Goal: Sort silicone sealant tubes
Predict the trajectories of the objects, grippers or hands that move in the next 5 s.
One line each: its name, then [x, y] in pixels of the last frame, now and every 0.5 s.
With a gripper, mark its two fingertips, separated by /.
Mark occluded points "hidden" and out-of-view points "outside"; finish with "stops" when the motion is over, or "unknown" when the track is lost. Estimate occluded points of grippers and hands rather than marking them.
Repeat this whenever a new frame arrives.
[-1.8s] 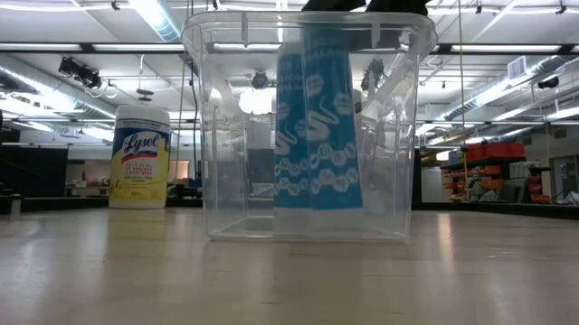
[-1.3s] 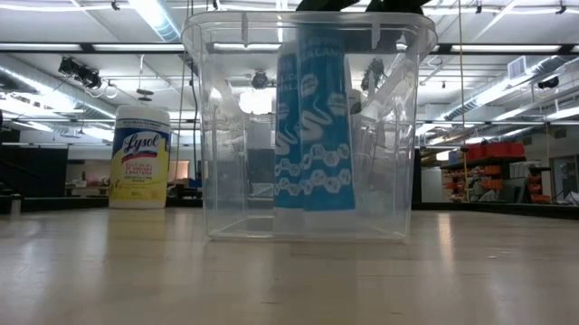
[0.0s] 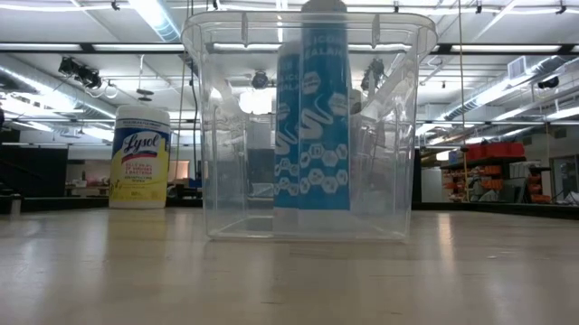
robot's left gripper: outside [227, 43]/[253, 12] [256, 123]/[284, 99] [262, 154]/[293, 134] [264, 158]/[295, 139] [271, 164]/[305, 145] [278, 181]/[315, 165] [280, 191]/[317, 177] [283, 191]/[318, 179] [276, 203]/[311, 194] [246, 205]/[277, 202]

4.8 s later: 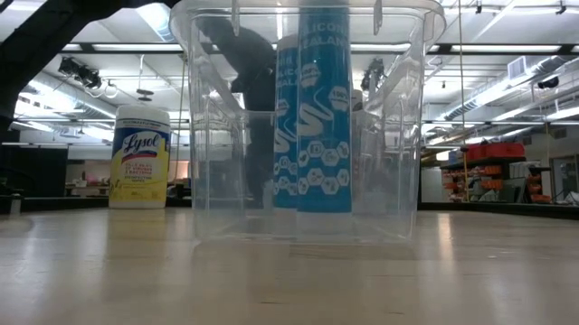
blue silicone sealant tube: [282, 196] [280, 196] [264, 197] [223, 195] [199, 197] [193, 199] [192, 200] [193, 200] [195, 200] stops
robot's left gripper: [262, 205]/[295, 199] [239, 204]/[261, 203] [207, 206]/[221, 207] [167, 192]/[177, 195] [122, 195]/[132, 199] [123, 188]/[131, 194] [154, 172]/[163, 173] [242, 153]/[257, 147] [238, 176]/[252, 172] [242, 190]/[255, 187] [239, 206]/[252, 204]

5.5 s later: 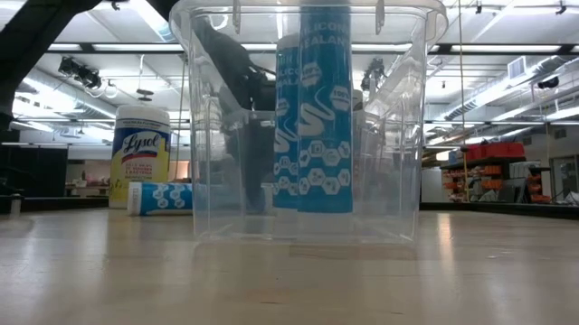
clear plastic bin: [308, 117] [308, 117] [308, 117] [308, 117] [308, 117] [308, 117] [308, 117] [308, 117] [308, 117] [346, 118] [349, 120]
blue silicone sealant tube: [325, 107] [325, 107] [325, 107] [325, 107] [325, 107] [325, 107] [325, 107] [325, 107] [325, 107] [332, 111] [317, 148]
blue silicone sealant tube: [292, 129] [292, 129] [292, 129] [292, 129] [292, 129] [292, 129] [292, 129] [292, 129] [292, 129] hidden [298, 146]
blue silicone sealant tube: [201, 199] [208, 135] [214, 72] hidden hidden hidden hidden hidden hidden [353, 185] [359, 196]
robot's left gripper: [245, 206]/[254, 204] [246, 163]/[254, 158] [243, 82]/[252, 69] outside outside outside outside outside outside outside outside

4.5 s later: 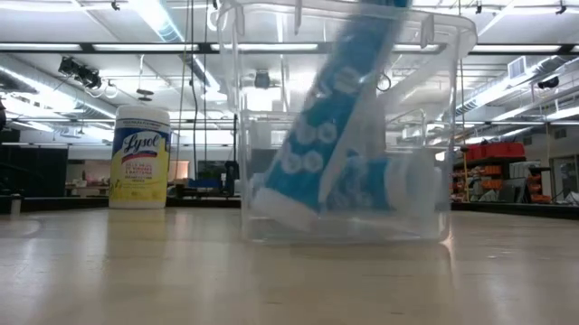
clear plastic bin: [346, 118] [349, 120] [351, 120] [351, 120] [351, 120] [351, 120] [349, 121] [339, 123] [329, 125] [333, 125] [340, 124]
blue silicone sealant tube: [332, 111] [317, 148] [311, 162] [311, 162] [311, 162] [311, 162] [310, 163] [305, 163] [300, 163] [307, 162] [317, 161]
blue silicone sealant tube: hidden [298, 146] [298, 146] [298, 146] [298, 146] [298, 146] [298, 146] [302, 144] [305, 143] [321, 140] [335, 137]
blue silicone sealant tube: [353, 185] [359, 196] [362, 200] [362, 200] [362, 200] [362, 200] [360, 200] [353, 201] [346, 201] [351, 202] [359, 203]
robot's right gripper: outside outside outside outside [269, 18]/[290, 48] [257, 75]/[280, 93] [242, 89]/[266, 103] [249, 94]/[265, 102] [260, 86]/[279, 92] [278, 67]/[299, 73] [312, 71]/[333, 75]

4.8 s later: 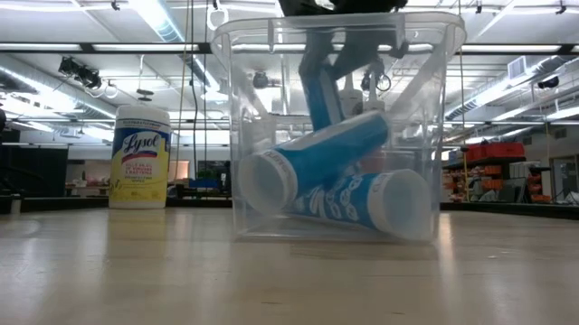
clear plastic bin: [337, 125] [341, 123] [341, 123] [341, 123] [341, 123] [341, 123] [341, 123] [341, 123] [355, 122] [379, 122] [394, 117]
blue silicone sealant tube: [313, 162] [319, 160] [319, 154] [322, 144] [322, 144] [322, 144] [322, 144] [322, 144] [331, 143] [345, 141] [354, 134]
blue silicone sealant tube: [332, 137] [336, 137] [328, 139] [315, 142] [315, 142] [315, 142] [315, 142] [315, 142] [318, 142] [322, 143] [329, 138]
blue silicone sealant tube: [356, 202] [361, 203] [361, 203] [360, 203] [360, 203] [360, 203] [360, 203] [360, 203] [368, 203] [382, 202] [387, 198]
robot's right gripper: [305, 73]/[326, 77] [320, 77]/[350, 82] [325, 75]/[355, 82] [332, 26]/[360, 50] outside/[353, 18] [288, 50]/[334, 70] [320, 101]/[366, 110] [317, 118]/[358, 125] [316, 115]/[364, 121] [316, 133]/[390, 138] [336, 159]/[401, 161]

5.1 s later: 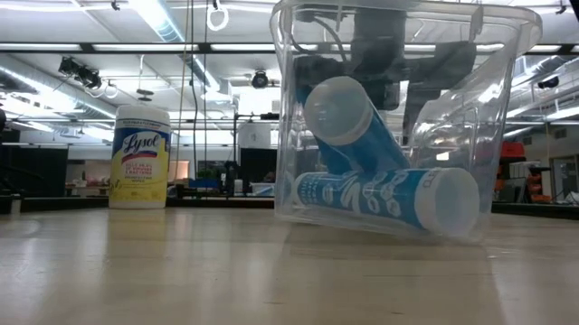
clear plastic bin: [396, 116] [395, 116] [372, 124] [356, 128] [355, 120] [307, 110] [314, 114] [306, 132] stops
blue silicone sealant tube: [356, 132] [356, 135] [334, 145] [318, 151] [319, 140] [297, 128] [311, 116] [296, 93] [280, 37] [266, 3] [260, 4]
blue silicone sealant tube: [330, 136] [330, 136] [313, 140] [302, 141] [306, 132] [282, 121] [268, 130] [264, 152] stops
blue silicone sealant tube: [387, 198] [387, 198] [368, 200] [354, 201] [340, 192] [278, 178] [291, 187] [306, 200] stops
robot's right gripper: [341, 162]/[403, 163] [348, 167]/[386, 169] [350, 166]/[382, 169] [339, 155]/[349, 157] [321, 172]/[382, 179] [299, 185]/[331, 194] [283, 143]/[312, 153] [272, 110]/[300, 121] outside/[267, 4] outside outside

